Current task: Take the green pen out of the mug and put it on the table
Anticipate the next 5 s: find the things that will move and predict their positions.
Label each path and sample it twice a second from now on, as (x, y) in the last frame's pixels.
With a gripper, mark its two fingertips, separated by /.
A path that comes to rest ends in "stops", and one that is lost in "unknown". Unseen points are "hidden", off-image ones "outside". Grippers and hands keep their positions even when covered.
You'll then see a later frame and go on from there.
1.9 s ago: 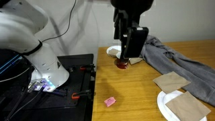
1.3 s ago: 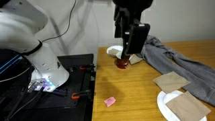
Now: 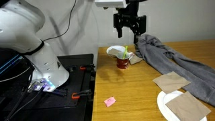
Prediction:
gripper: (136, 42)/(121, 38) (132, 42)/(119, 39) (128, 42)/(116, 39) (127, 44)/(115, 41) (127, 44)/(115, 41) (131, 42)/(119, 39) (129, 42)/(117, 39) (129, 45)/(118, 42) (130, 46)/(119, 44) (131, 49)/(120, 47) (130, 52)/(122, 50)

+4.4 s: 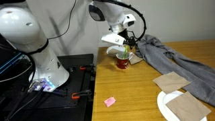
green highlighter pen: (124, 55) (124, 56) (124, 56) (123, 55) (121, 51) (120, 46) (120, 44) (122, 43) (124, 50) (126, 57) (127, 63)
gripper: (131, 49)/(120, 46) (131, 51)/(121, 49) (128, 53)/(125, 52) (126, 52)/(125, 51) (127, 46)/(126, 46) (124, 41)/(123, 41) (123, 33)/(122, 33) (128, 36)/(127, 36) (136, 48)/(135, 48) (140, 58)/(139, 57) (139, 58)/(137, 57)

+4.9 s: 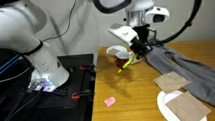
green highlighter pen: (128, 63) (124, 59) (121, 55) (118, 55) (119, 64) (121, 72) (122, 78) (123, 82) (125, 85) (128, 89) (129, 90)
gripper: (139, 59)/(138, 58) (132, 46)/(131, 45) (131, 45)/(129, 44) (130, 53)/(129, 52) (130, 62)/(129, 61) (131, 70)/(130, 69) (133, 75)/(132, 74) (132, 78)/(131, 77) (133, 80)/(129, 77) (140, 78)/(130, 70) (144, 66)/(130, 58)

